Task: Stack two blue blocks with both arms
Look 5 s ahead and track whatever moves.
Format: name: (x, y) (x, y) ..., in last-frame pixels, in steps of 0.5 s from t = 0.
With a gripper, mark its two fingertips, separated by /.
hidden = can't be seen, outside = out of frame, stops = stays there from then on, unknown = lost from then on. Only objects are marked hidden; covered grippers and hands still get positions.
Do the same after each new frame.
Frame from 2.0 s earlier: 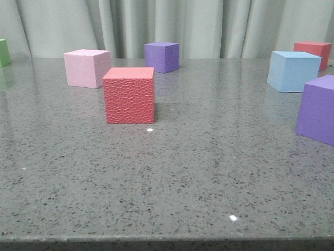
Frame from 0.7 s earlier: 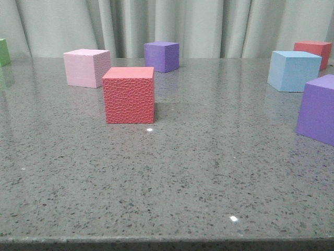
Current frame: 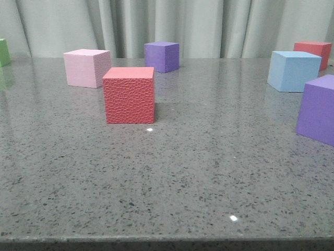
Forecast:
light blue block: (294, 71) (294, 71) (294, 71) (294, 71) (294, 71) (294, 71) (294, 71) (294, 71) (294, 71) (294, 71) (288, 54)
robot's right gripper: outside outside outside outside outside (294, 20)/(331, 21) (280, 50)/(313, 53) (275, 53)/(307, 57) (277, 53)/(305, 56) (277, 53)/(305, 56) (270, 35)/(297, 38)

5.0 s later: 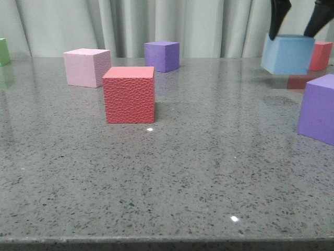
light blue block: (288, 54) (225, 40) (177, 44) (161, 65) (156, 72) stops
robot's right gripper: (270, 35)/(297, 38) (209, 17)/(236, 23) (165, 19)/(191, 29) (150, 42)/(176, 52) (147, 39)/(177, 51) outside outside outside outside stops

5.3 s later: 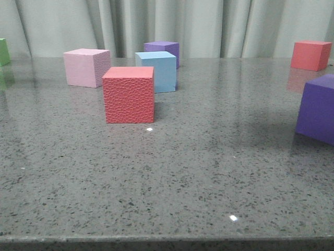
light blue block: hidden hidden (122, 7) (151, 22) (149, 24) (151, 36) stops
robot's left gripper: outside outside outside (135, 13)/(160, 2) (131, 13)/(156, 3) (130, 16)/(158, 5) (127, 15)/(160, 2) outside outside outside outside

